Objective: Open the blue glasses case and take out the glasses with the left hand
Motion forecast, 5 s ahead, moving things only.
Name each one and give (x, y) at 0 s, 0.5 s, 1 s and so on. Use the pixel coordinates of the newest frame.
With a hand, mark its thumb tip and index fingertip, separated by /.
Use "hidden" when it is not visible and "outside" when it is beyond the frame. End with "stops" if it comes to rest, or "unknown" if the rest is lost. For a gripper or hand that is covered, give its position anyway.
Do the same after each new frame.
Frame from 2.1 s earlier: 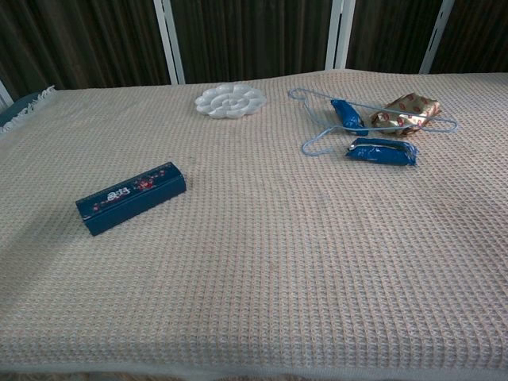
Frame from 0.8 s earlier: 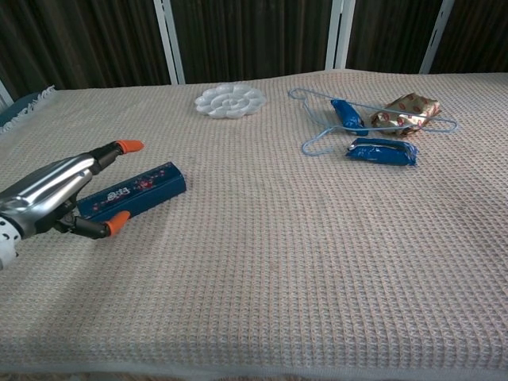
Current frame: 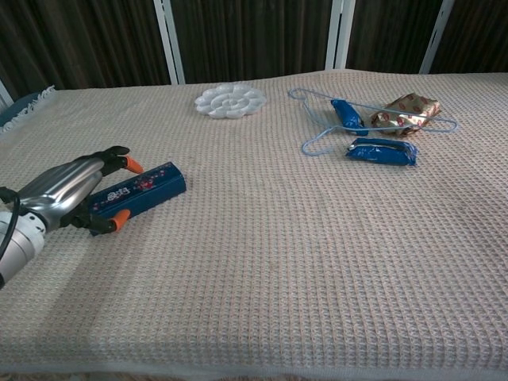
blue glasses case: (132, 198) (132, 198) (130, 197) (131, 197) (130, 194) (129, 188) (129, 191) (128, 195) (124, 214) (139, 240) (149, 242)
thin-framed glasses: hidden hidden hidden hidden hidden hidden hidden hidden (140, 214) (161, 221) (166, 220)
left robot hand: (129, 211)/(142, 171) (125, 211)/(135, 175) (122, 207)/(134, 179) (120, 200)/(132, 183) (114, 186)/(125, 168) (101, 172)/(110, 135) (80, 175)/(105, 175) (67, 202)/(94, 208) (95, 220)/(124, 234) (153, 227)/(185, 234) (181, 204)/(195, 226)

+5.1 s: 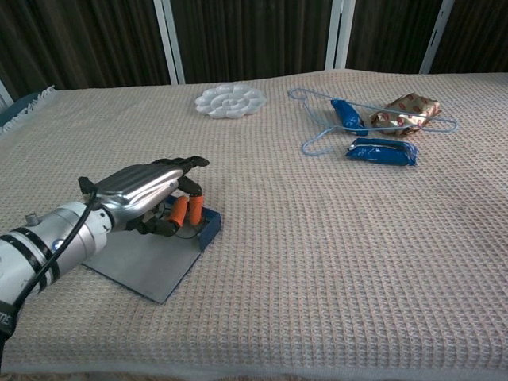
blue glasses case: (150, 241) (152, 232) (160, 225) (160, 225) (160, 225) (160, 225) (160, 224) (159, 223) (160, 214) (151, 194) (145, 181)
thin-framed glasses: (166, 219) (161, 210) (160, 204) (160, 204) (160, 204) (160, 204) (161, 204) (162, 203) (162, 192) (153, 175) (147, 189)
left robot hand: (184, 198)/(194, 224) (177, 177)/(191, 197) (170, 174)/(193, 153) (166, 176)/(178, 159) (162, 188)/(173, 172) (160, 187)/(168, 178) (161, 188)/(168, 179) (163, 186)/(170, 178) (164, 175)/(169, 167) (153, 156)/(158, 147) (144, 144)/(148, 136)

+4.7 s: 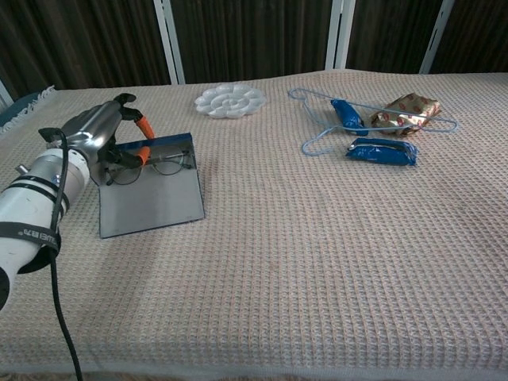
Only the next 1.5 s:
blue glasses case: (147, 186) (144, 179) (131, 157) (130, 165)
thin-framed glasses: (148, 167) (146, 204) (148, 210) (148, 210)
left robot hand: (148, 148)/(152, 139) (142, 142)/(145, 133) (129, 123)/(133, 114) (129, 144)/(131, 100)

